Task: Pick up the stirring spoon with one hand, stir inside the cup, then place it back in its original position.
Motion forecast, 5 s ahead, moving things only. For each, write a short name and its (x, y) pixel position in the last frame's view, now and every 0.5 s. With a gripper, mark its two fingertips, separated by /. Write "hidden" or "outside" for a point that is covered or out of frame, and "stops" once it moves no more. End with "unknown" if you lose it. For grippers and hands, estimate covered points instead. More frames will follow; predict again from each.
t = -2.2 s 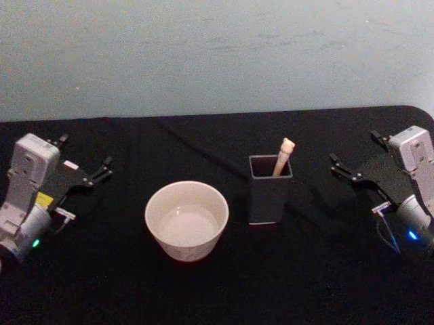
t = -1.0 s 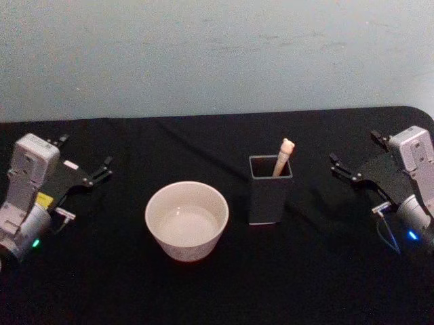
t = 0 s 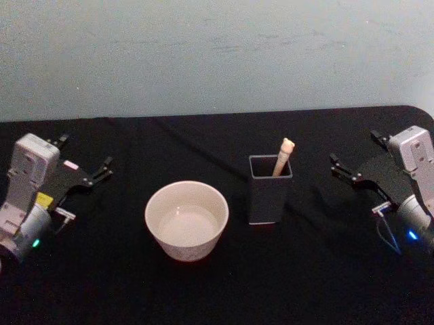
metal spoon with beige handle: (275, 177) (275, 177) (275, 177) (275, 177) (275, 177) (275, 177) (275, 176) (276, 169) (277, 162) (281, 130) (248, 124)
robot's right gripper: (336, 157)/(374, 135) (318, 164)/(354, 142) (285, 173)/(315, 152) (269, 158)/(300, 141) (264, 154)/(295, 137) (266, 152)/(293, 137) (274, 148)/(286, 142) (277, 147)/(284, 143) (277, 133)/(284, 128) (288, 94)/(296, 89) (259, 85)/(267, 78)

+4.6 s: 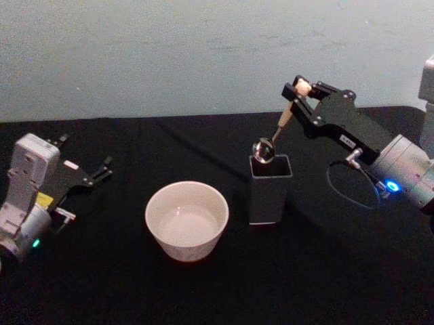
metal spoon with beige handle: (281, 123) (240, 125) (202, 171) (191, 183) (184, 193) (197, 191) (203, 205) (191, 213) (186, 201) (195, 189) (208, 196)
robot's right gripper: (289, 87)/(297, 82) (245, 92)/(252, 85) (201, 145)/(206, 136) (184, 169)/(189, 159) (175, 175)/(180, 165) (186, 171)/(191, 162) (204, 180)/(209, 170) (183, 199)/(188, 189) (178, 173)/(183, 164) (189, 164)/(195, 156) (207, 168)/(212, 160)

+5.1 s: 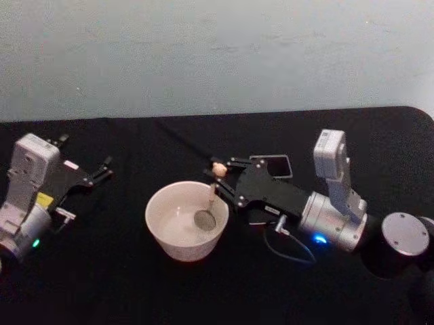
metal spoon with beige handle: (211, 198) (193, 216) (179, 203) (188, 189) (200, 186) (208, 204) (193, 212) (188, 201) (193, 192) (201, 193) (204, 203)
robot's right gripper: (207, 172)/(213, 163) (186, 195)/(191, 185) (172, 176)/(178, 167) (183, 161)/(189, 154) (195, 160)/(201, 152) (209, 176)/(215, 168) (183, 196)/(188, 187) (180, 167)/(186, 159) (188, 163)/(194, 156) (193, 162)/(199, 154) (207, 177)/(212, 169)

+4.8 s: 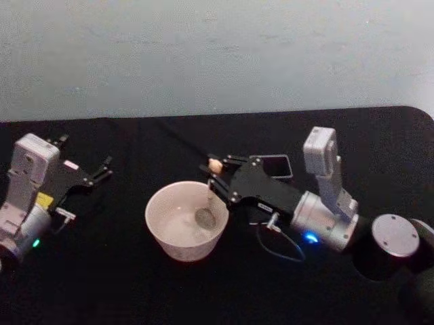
metal spoon with beige handle: (210, 195) (195, 214) (186, 206) (190, 193) (194, 183) (195, 171) (208, 144) (251, 117) (281, 121) (279, 140) (272, 158)
robot's right gripper: (204, 168)/(210, 161) (195, 191)/(200, 182) (173, 181)/(179, 173) (184, 162)/(190, 154) (187, 161)/(193, 153) (188, 151)/(194, 143) (202, 111)/(209, 103) (259, 71)/(267, 63) (284, 87)/(293, 81) (279, 105)/(287, 99) (271, 124)/(278, 119)

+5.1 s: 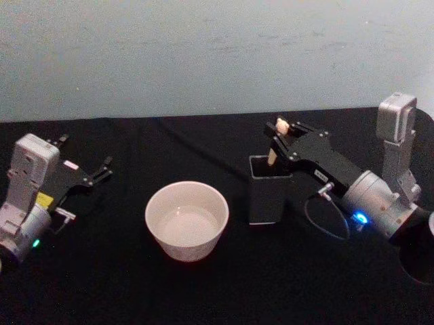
metal spoon with beige handle: (271, 161) (270, 172) (271, 176) (272, 179) (276, 178) stops
robot's right gripper: (271, 127)/(278, 122) (271, 140)/(279, 135) (272, 147)/(280, 143) (272, 148)/(280, 144) (265, 150)/(285, 139) (259, 154)/(292, 136) (289, 95)/(327, 80) (312, 133)/(351, 119) (301, 165)/(337, 150) stops

